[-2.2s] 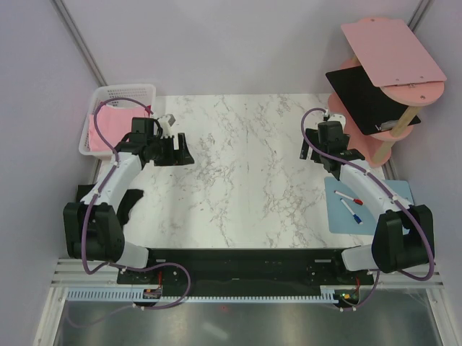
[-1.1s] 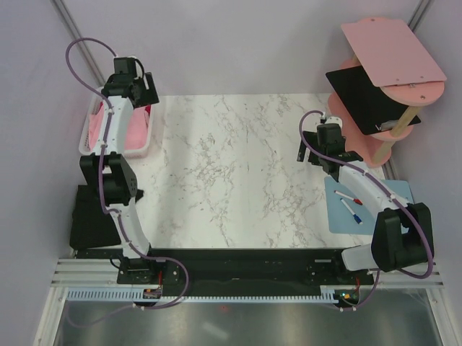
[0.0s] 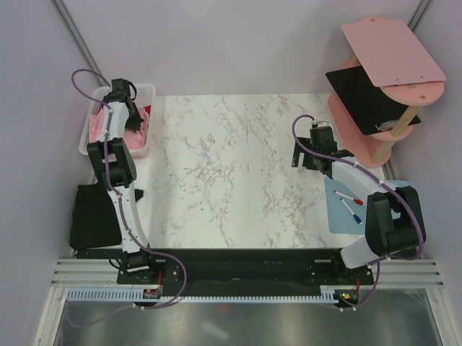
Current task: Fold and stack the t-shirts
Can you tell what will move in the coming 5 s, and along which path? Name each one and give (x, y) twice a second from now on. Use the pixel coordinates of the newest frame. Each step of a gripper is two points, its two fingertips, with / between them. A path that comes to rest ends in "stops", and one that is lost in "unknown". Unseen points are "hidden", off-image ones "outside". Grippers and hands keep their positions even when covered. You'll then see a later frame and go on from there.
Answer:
pink t-shirt: (119, 128) (123, 111) (198, 114) (260, 126) (242, 174) stops
robot's left gripper: (138, 130)/(138, 130) (122, 97)/(122, 97) (216, 74)/(216, 74) (221, 119)/(221, 119) (195, 174)/(215, 167) (247, 152)/(268, 158) (243, 165)/(243, 165) (227, 155)/(247, 165) (235, 161)/(253, 170) (242, 168)/(242, 168) (225, 148)/(225, 148)
robot's right gripper: (295, 162)/(318, 164) (294, 162)/(317, 165) (301, 159)/(324, 163) (305, 160)/(328, 165) (302, 161)/(326, 165) (300, 164)/(323, 168) (300, 166)/(323, 170) (300, 166)/(323, 170) (300, 168)/(323, 172) (299, 168)/(321, 172) (270, 170)/(290, 171)

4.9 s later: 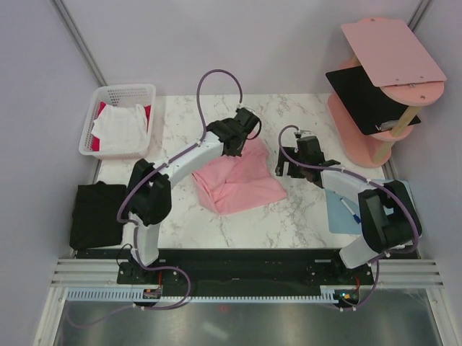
pink t-shirt: (239, 174) (235, 173) (218, 178) (225, 166) (235, 166) (243, 167) (242, 167) (241, 167) (239, 169) stops
robot's left gripper: (230, 150)/(230, 150) (193, 156)/(193, 156) (161, 162)/(161, 162) (154, 158)/(155, 158) (154, 151)/(178, 151) (213, 170)/(235, 179) (223, 185)/(223, 185) (187, 179)/(187, 179) (172, 186)/(172, 186) (167, 187)/(167, 187) (165, 187)/(165, 187)
robot's right gripper: (277, 170)/(298, 171) (259, 168)/(271, 167) (245, 167)/(245, 167) (262, 155)/(262, 155) (278, 158)/(278, 158) (276, 162)/(276, 162) (276, 163)/(276, 163) (276, 163)/(276, 163) (272, 158)/(283, 158) (286, 160)/(297, 161) (283, 164)/(291, 165)

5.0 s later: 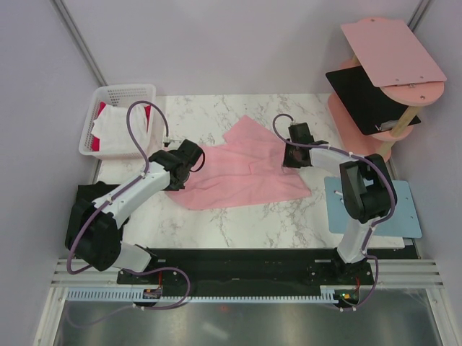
pink t-shirt: (238, 169) (240, 167) (241, 165) (237, 172) (236, 180) stops
robot's left gripper: (165, 187)/(165, 187) (164, 187)/(164, 187) (159, 179)/(159, 179) (146, 195)/(173, 190) (156, 171)/(182, 167) (161, 168)/(182, 165) (161, 162)/(181, 158) (161, 163)/(180, 160) (160, 167)/(180, 164) (160, 167)/(180, 164) (163, 164)/(180, 162)
robot's right gripper: (285, 165)/(288, 165) (288, 161)/(288, 161) (298, 144)/(298, 144) (296, 183)/(307, 183) (274, 150)/(293, 153) (254, 122)/(271, 124) (249, 128)/(264, 130) (245, 126)/(262, 126) (242, 118)/(258, 118) (240, 128)/(242, 127) (248, 130)/(248, 130)

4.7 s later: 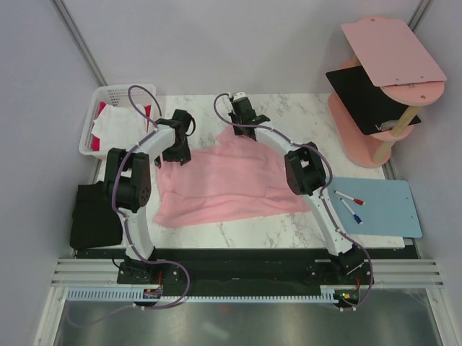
pink t-shirt: (234, 180) (234, 180) (241, 179) (244, 170) (242, 143) (245, 170) (240, 195) (233, 191) (235, 184) (237, 184) (237, 194)
robot's left gripper: (160, 167)/(180, 164) (162, 162)/(178, 160) (160, 161)/(160, 161) (158, 146)/(158, 146) (140, 123)/(140, 123) (100, 152)/(100, 152) (143, 123)/(143, 123) (175, 129)/(175, 129) (173, 120)/(173, 120) (166, 139)/(166, 139) (162, 151)/(162, 151)
robot's right gripper: (240, 129)/(240, 129) (249, 130)/(249, 130) (258, 129)/(258, 129) (276, 131)/(276, 131) (299, 97)/(299, 97) (375, 131)/(375, 131) (312, 105)/(312, 105) (280, 118)/(280, 118) (287, 111)/(287, 111) (294, 126)/(294, 126) (290, 152)/(290, 152)

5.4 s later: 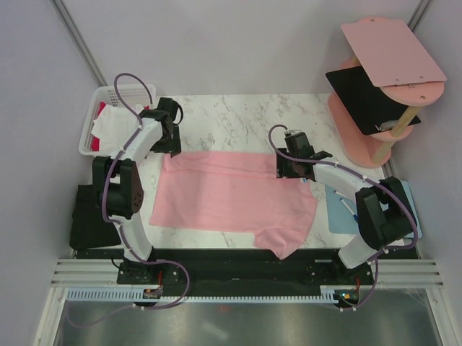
pink t-shirt: (237, 196) (237, 196) (237, 196) (237, 196) (237, 196) (237, 196) (237, 197) (237, 197) (238, 195) (240, 184) (241, 166)
robot's left gripper: (147, 157)/(170, 156) (154, 155)/(177, 154) (156, 156)/(180, 155) (156, 157)/(180, 157) (156, 159)/(179, 159) (156, 160)/(180, 160) (158, 162)/(181, 162) (159, 164)/(182, 164) (164, 166)/(181, 166) (181, 160)/(181, 160) (187, 140)/(187, 140)
robot's right gripper: (278, 173)/(293, 173) (271, 158)/(288, 158) (278, 157)/(295, 156) (283, 164)/(292, 164) (289, 160)/(289, 160) (283, 188)/(298, 188) (280, 178)/(280, 178) (266, 184)/(266, 184) (271, 183)/(271, 183) (276, 166)/(276, 166) (277, 147)/(277, 147)

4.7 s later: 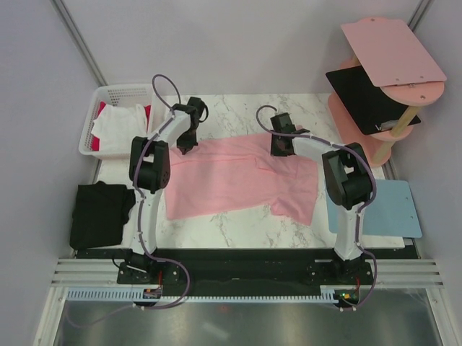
pink t-shirt: (243, 175) (240, 157) (240, 157) (240, 157) (240, 157) (240, 157) (240, 158) (240, 156) (237, 150) (237, 146) (235, 144)
robot's left gripper: (183, 153)/(183, 153) (186, 136)/(186, 136) (168, 142)/(192, 136) (166, 201)/(187, 191) (163, 199)/(183, 188) (159, 200)/(178, 190) (161, 198)/(173, 192) (168, 187)/(168, 187) (170, 157)/(170, 157) (168, 155)/(168, 155) (167, 150)/(167, 150)
robot's right gripper: (277, 154)/(277, 154) (274, 140)/(274, 140) (284, 142)/(305, 144) (299, 193)/(319, 202) (295, 198)/(308, 207) (291, 200)/(291, 200) (293, 197)/(293, 197) (296, 193)/(296, 193) (289, 151)/(289, 151) (288, 133)/(288, 133) (285, 122)/(285, 122)

